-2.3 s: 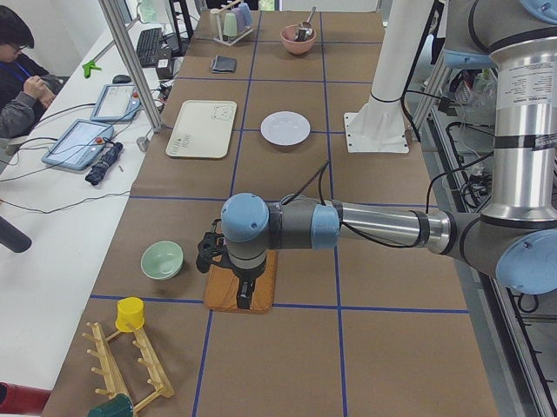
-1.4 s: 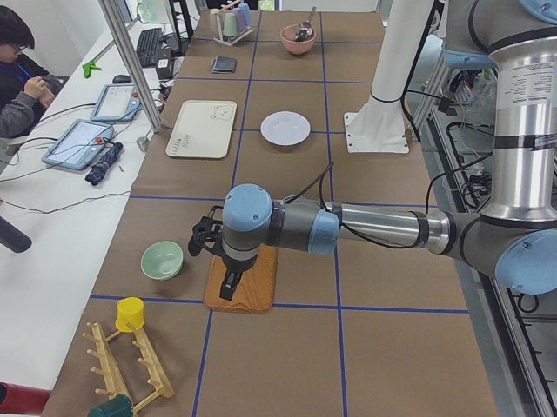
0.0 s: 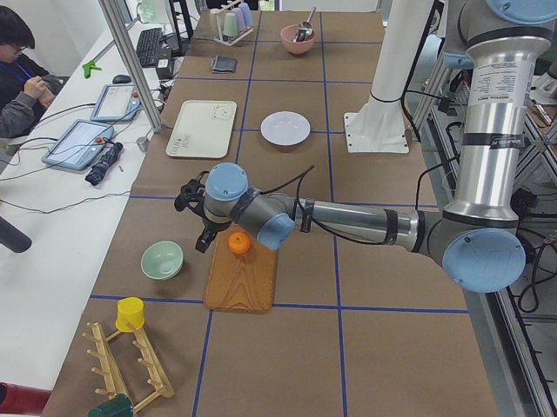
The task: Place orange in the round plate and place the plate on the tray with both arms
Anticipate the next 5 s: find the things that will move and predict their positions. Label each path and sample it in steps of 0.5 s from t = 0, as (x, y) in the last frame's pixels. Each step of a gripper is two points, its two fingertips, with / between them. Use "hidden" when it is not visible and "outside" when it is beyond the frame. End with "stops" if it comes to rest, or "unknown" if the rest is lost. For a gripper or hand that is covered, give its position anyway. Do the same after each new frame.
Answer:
orange: (239, 243) (239, 243) (239, 243) (240, 243) (240, 242) (240, 210) (247, 159) (258, 146) (271, 136) (283, 125) (284, 126)
robot's left gripper: (204, 248)/(220, 223) (221, 239)/(231, 218) (231, 244)/(241, 224) (232, 251)/(242, 231) (234, 251)/(243, 235) (233, 219)/(242, 205) (241, 168)/(246, 155) (265, 137)/(267, 125) (279, 130)/(280, 120) (282, 132)/(283, 122) (283, 129)/(284, 116)
robot's right gripper: (266, 2)/outside (268, 24)/(269, 17) (272, 33)/(271, 26) (273, 35)/(272, 28) (273, 35)/(272, 28) (272, 37)/(271, 30) (269, 44)/(270, 38) (267, 53)/(273, 52) (272, 62)/(279, 64) (280, 68)/(286, 72) (285, 71)/(290, 76)

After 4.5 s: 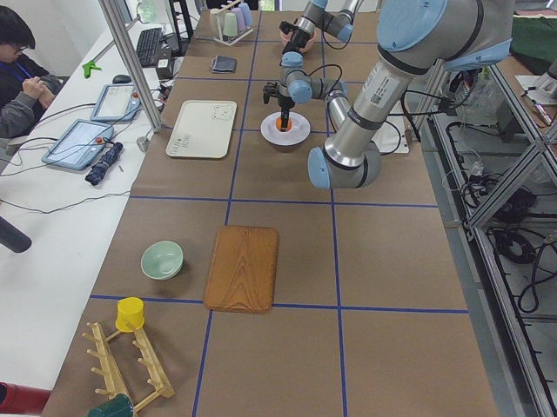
robot's left gripper: (282, 133)/(283, 122) (282, 128)/(284, 115) (261, 134)/(265, 120) (220, 171)/(232, 158) (180, 245)/(200, 224) (187, 305)/(203, 273) (192, 314)/(208, 281) stops
robot's right gripper: (281, 68)/(286, 72) (286, 72)/(291, 76) (290, 78)/(296, 84) (293, 89)/(300, 95) (293, 94)/(300, 100) (293, 98)/(300, 104) (293, 107)/(301, 112) (293, 112)/(300, 117) (293, 115)/(298, 118) stops

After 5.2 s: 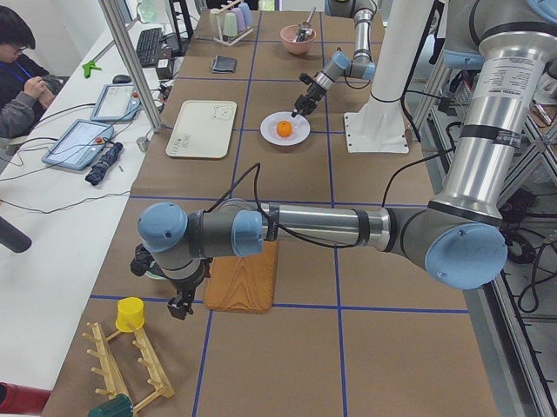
orange: (285, 129) (281, 130) (277, 130) (272, 129) (258, 122) (241, 114) (224, 108) (209, 114) (195, 120) (188, 124) (190, 124)
white round plate: (285, 129) (282, 129) (280, 127) (278, 123) (266, 117) (249, 109) (232, 105) (217, 113) (202, 120) (194, 125) (195, 126)
robot's left gripper: (190, 311)/(206, 278) (190, 311)/(206, 278) (189, 310)/(206, 277) (191, 310)/(207, 277) (194, 311)/(209, 278) (210, 306)/(221, 272) (213, 304)/(223, 271) stops
robot's right gripper: (292, 118)/(298, 121) (293, 119)/(295, 120) (291, 117)/(292, 117) (289, 109)/(289, 110) (284, 102)/(285, 102) (267, 88)/(268, 89) (243, 94)/(244, 94) (216, 106)/(217, 106) (209, 113)/(210, 114) (218, 112)/(223, 116) (230, 105)/(241, 107)

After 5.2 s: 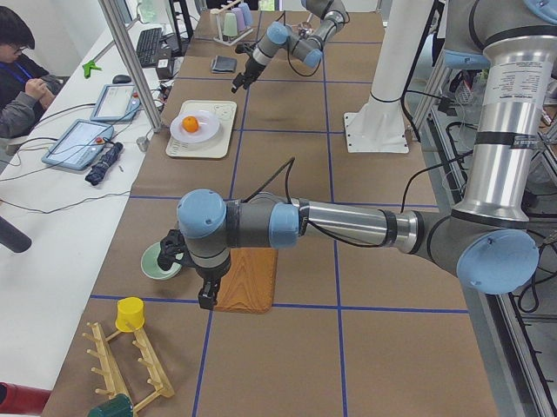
robot's left gripper: (213, 302)/(223, 269) (228, 303)/(238, 269) (233, 305)/(242, 272) (251, 321)/(260, 287) (269, 336)/(278, 302) (271, 335)/(279, 301) (275, 332)/(282, 298) (275, 331)/(283, 297) (277, 333)/(284, 299) (280, 336)/(287, 302) (282, 336)/(288, 302)
robot's right gripper: (233, 95)/(243, 92) (238, 64)/(243, 56) (248, 27)/(247, 18) (267, 6)/outside (279, 5)/outside (286, 8)/outside (289, 10)/(287, 2) stops

